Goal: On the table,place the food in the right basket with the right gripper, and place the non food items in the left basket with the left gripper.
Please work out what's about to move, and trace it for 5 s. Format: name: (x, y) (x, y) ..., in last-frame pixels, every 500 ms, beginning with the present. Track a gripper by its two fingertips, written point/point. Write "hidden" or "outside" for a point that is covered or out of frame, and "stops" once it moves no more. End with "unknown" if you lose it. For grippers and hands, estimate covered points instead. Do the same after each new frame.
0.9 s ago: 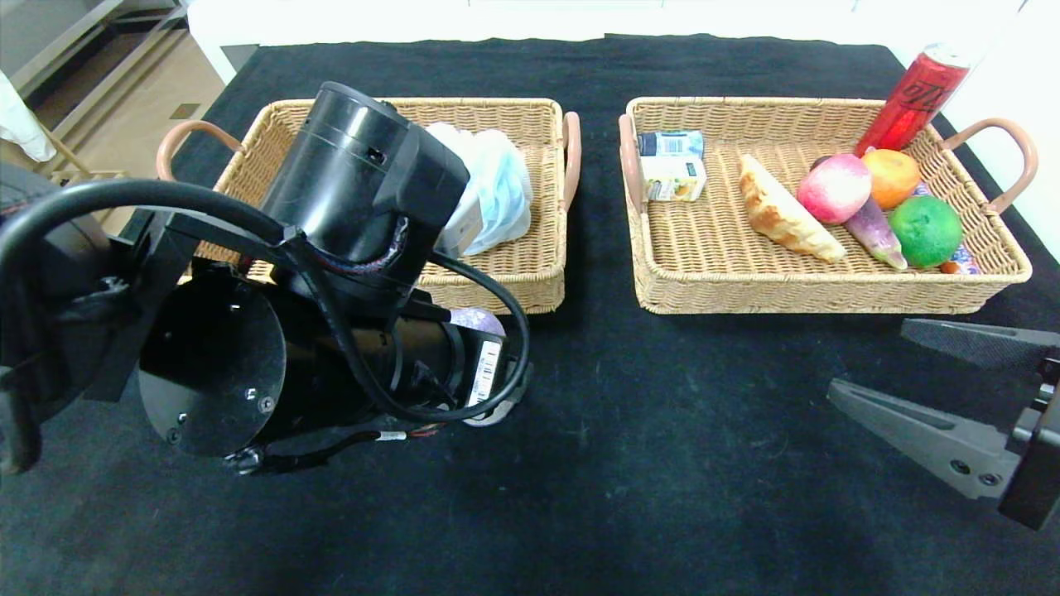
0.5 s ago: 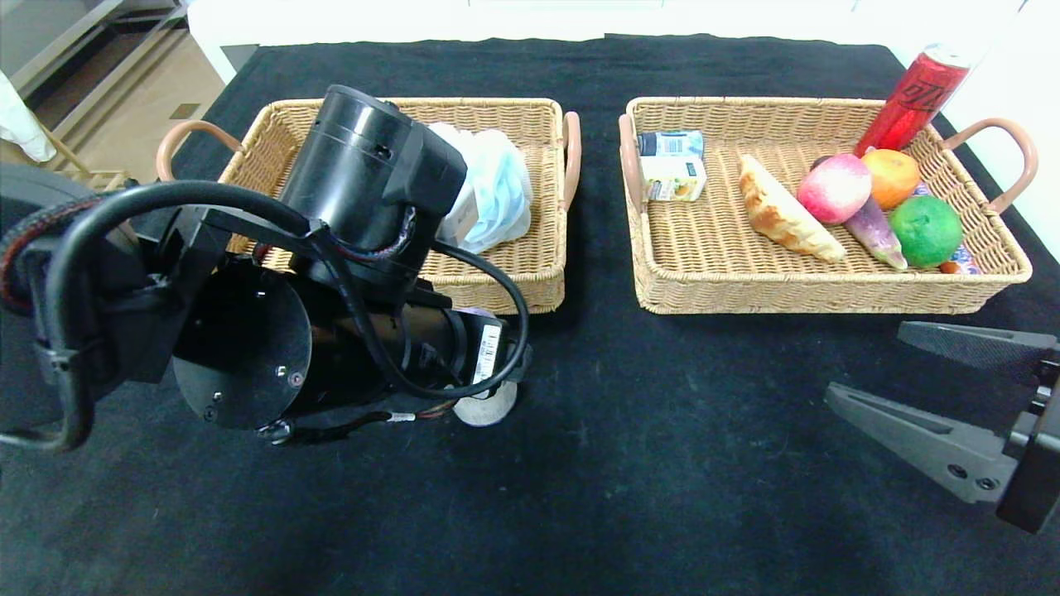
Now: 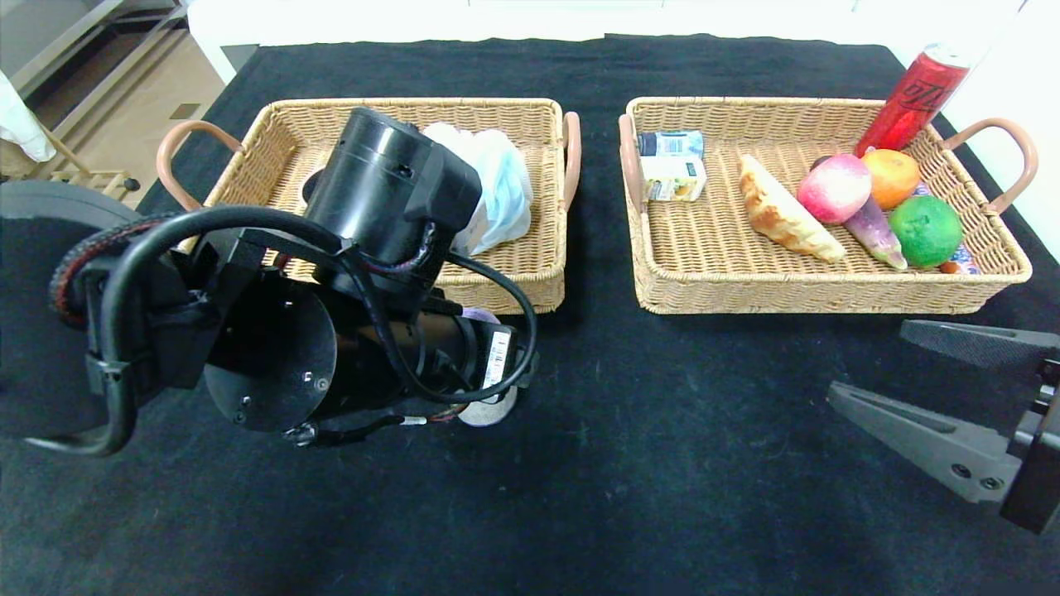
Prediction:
purple roll with white label: (480, 366) (480, 366) (480, 366) (470, 358) (386, 308) (295, 233) (242, 188) (241, 185) (257, 187) (275, 203) (278, 205)
left gripper: (533, 371)/(510, 331) (527, 374)/(507, 333) (522, 374)/(503, 336) (504, 363)/(489, 328) (431, 298)/(414, 273) (333, 219)/(325, 197) (283, 176)/(278, 158) (279, 175)/(274, 158) (294, 177)/(289, 160) (311, 178)/(305, 161) (325, 187)/(315, 156)
right gripper: (828, 391)/(901, 329) (831, 389)/(904, 328) (830, 394)/(901, 331) (826, 399)/(897, 335) (821, 407)/(893, 339) stops

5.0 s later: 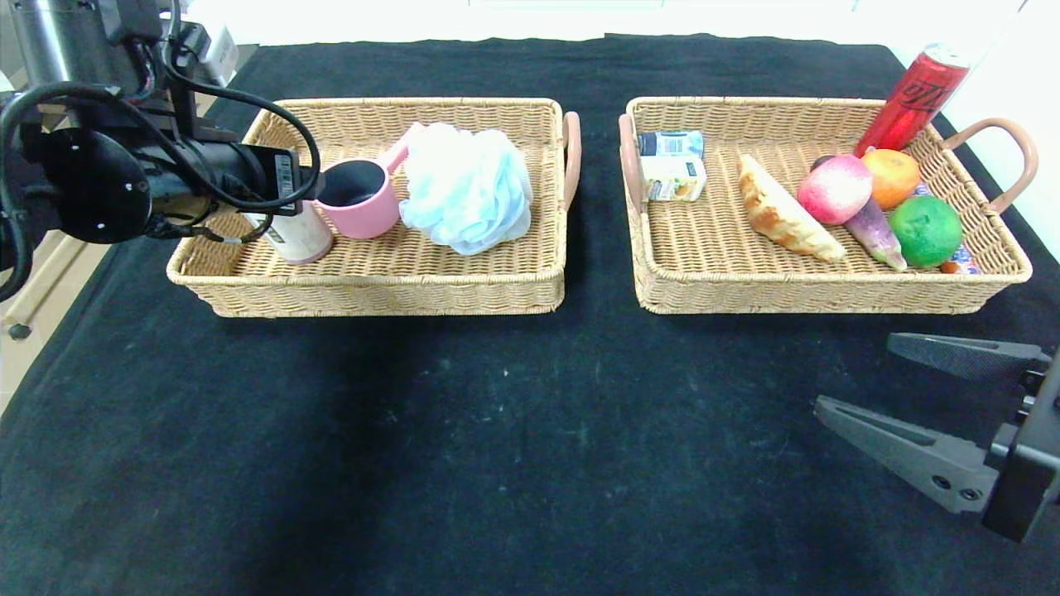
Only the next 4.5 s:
left gripper: (325, 187)/(315, 156) (337, 206)/(316, 176) (343, 268)/(285, 265) (173, 350)/(155, 336) outside outside outside outside outside outside
right gripper: (815, 406)/(888, 343) (815, 409)/(887, 344) (840, 402)/(918, 334) outside outside outside outside outside outside outside

